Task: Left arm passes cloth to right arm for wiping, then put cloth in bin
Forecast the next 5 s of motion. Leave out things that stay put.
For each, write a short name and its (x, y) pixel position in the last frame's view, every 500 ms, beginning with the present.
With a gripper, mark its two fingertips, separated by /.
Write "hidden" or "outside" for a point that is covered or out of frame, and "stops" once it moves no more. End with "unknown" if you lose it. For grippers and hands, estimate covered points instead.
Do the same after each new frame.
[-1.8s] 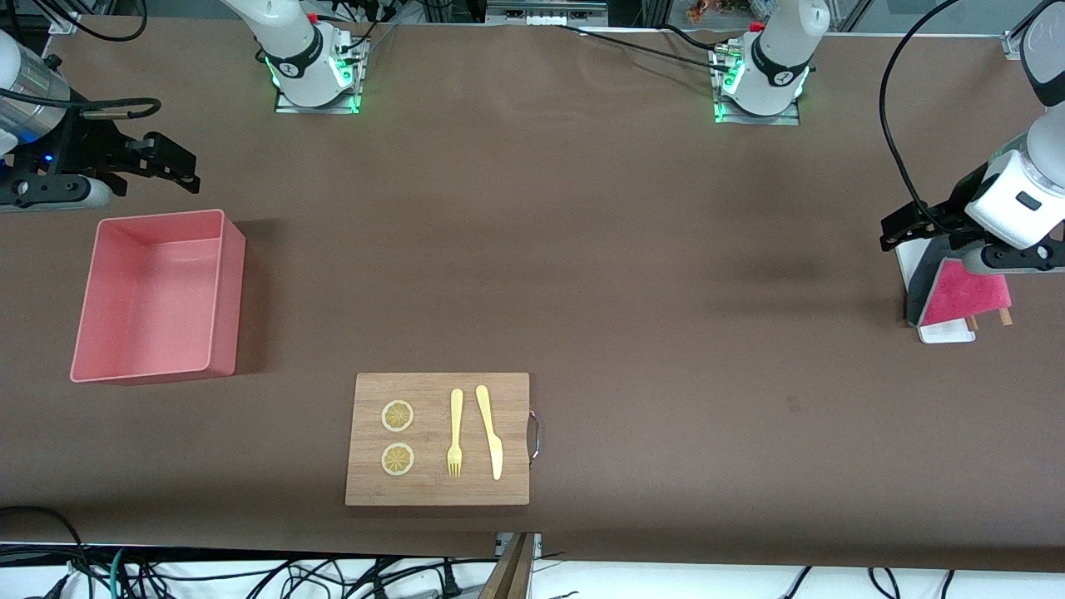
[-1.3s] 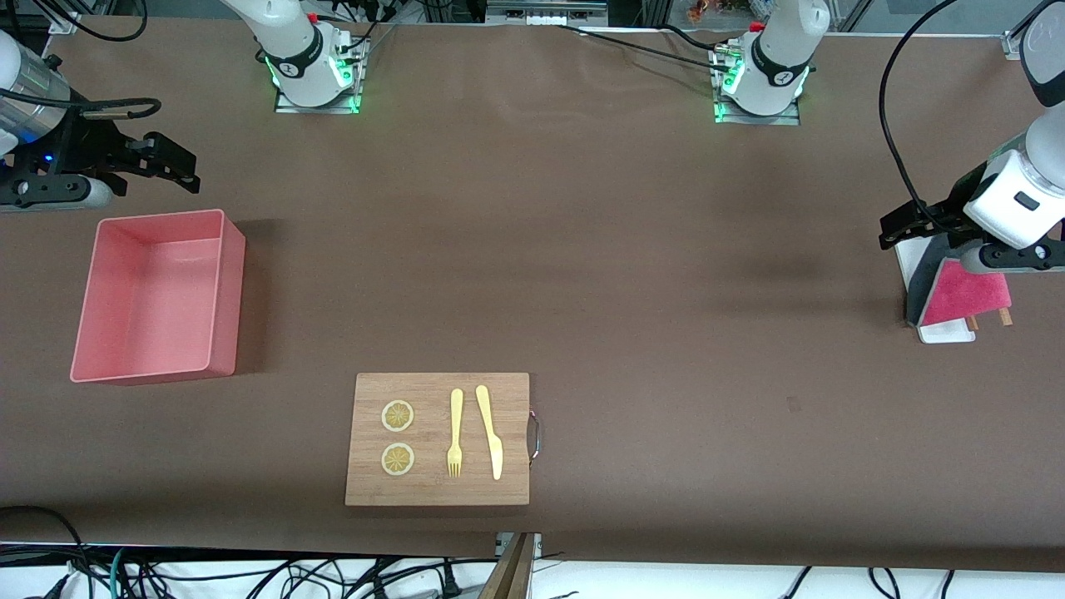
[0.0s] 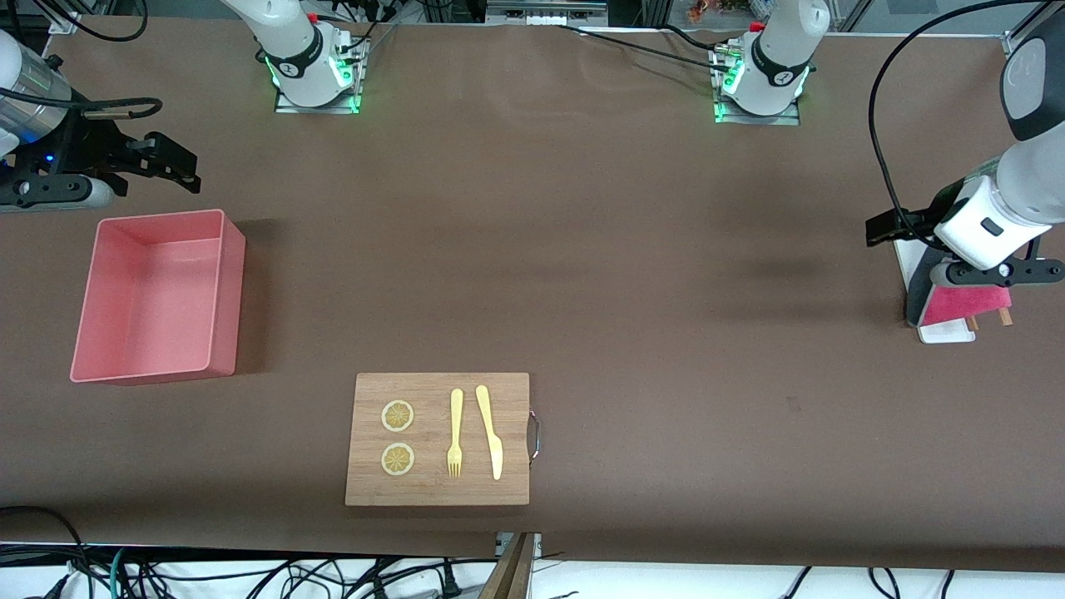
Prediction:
pink and grey cloth: (957, 283) (957, 283) (957, 283) (957, 283) (957, 283) (957, 283) (957, 283) (957, 283) (956, 281) (950, 272) (878, 255)
robot's left gripper: (871, 239)/(933, 237) (904, 215)/(978, 213) (905, 236)/(969, 242) (921, 246)/(978, 253) (925, 257)/(978, 263) (933, 260)/(981, 266) (941, 262)/(971, 266) (948, 263)/(965, 265) (957, 265)/(959, 265) (968, 256)/(969, 257) (926, 233)/(928, 233)

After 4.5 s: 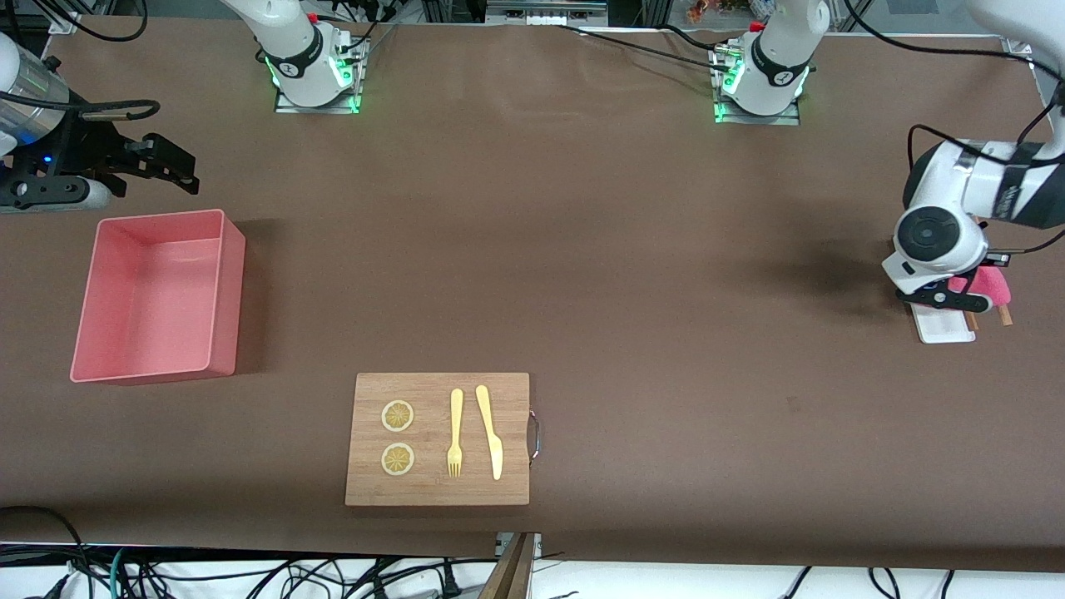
pink and grey cloth: (952, 273) (880, 255) (816, 245) (732, 242) (674, 272) (624, 273) (541, 275) (537, 282) (533, 287) (530, 294) (490, 296)
robot's left gripper: (968, 257)/(969, 257) (928, 233)/(929, 233) (841, 218)/(842, 218) (748, 213)/(749, 213) (692, 245)/(693, 244) (652, 251)/(652, 250) (566, 250)/(567, 249) (543, 257)/(544, 256) (539, 255)/(539, 255) stops
robot's right gripper: (127, 190)/(193, 188) (126, 190)/(193, 188) (126, 190)/(193, 188) (148, 203)/(211, 200) (228, 213)/(275, 176) (364, 252)/(386, 195) (452, 295)/(468, 236) (500, 307)/(517, 250) (527, 305)/(544, 261) (523, 299)/(524, 297) (495, 298)/(495, 297)

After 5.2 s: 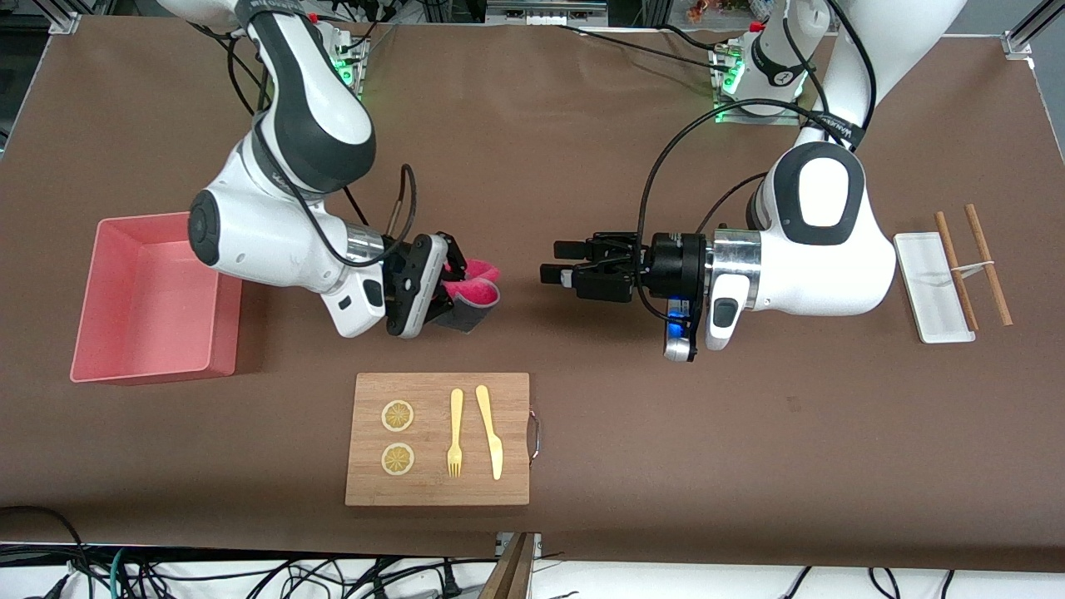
pink and grey cloth: (464, 296) (379, 309) (330, 301) (315, 301) (337, 307) (400, 302) (458, 284) (448, 279) (352, 289) (262, 278) (190, 256)
robot's left gripper: (541, 270)/(553, 248) (587, 294)/(597, 260) (660, 297)/(688, 274) (709, 290)/(755, 275) (786, 274)/(848, 268) (874, 242)/(945, 241) (863, 205)/(933, 204) stops
robot's right gripper: (475, 290)/(475, 288) (366, 288)/(367, 287) (307, 269)/(308, 268) (301, 273)/(302, 273) (328, 286)/(329, 286) (423, 275)/(424, 274) (501, 253)/(503, 253) (436, 266)/(437, 267) (323, 283)/(325, 283) (252, 264)/(253, 263) (144, 215)/(145, 215)

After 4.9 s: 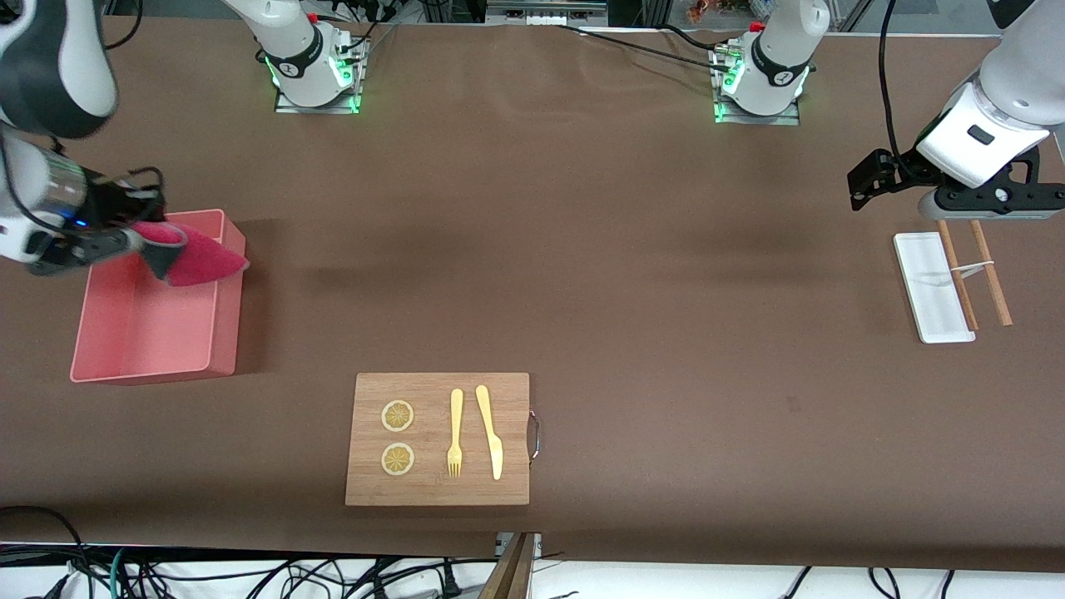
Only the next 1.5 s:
pink and grey cloth: (190, 253) (189, 281) (188, 308) (188, 306)
robot's right gripper: (160, 220)/(161, 220) (101, 203)/(105, 202) (54, 193)/(105, 181) (70, 148)/(139, 145)

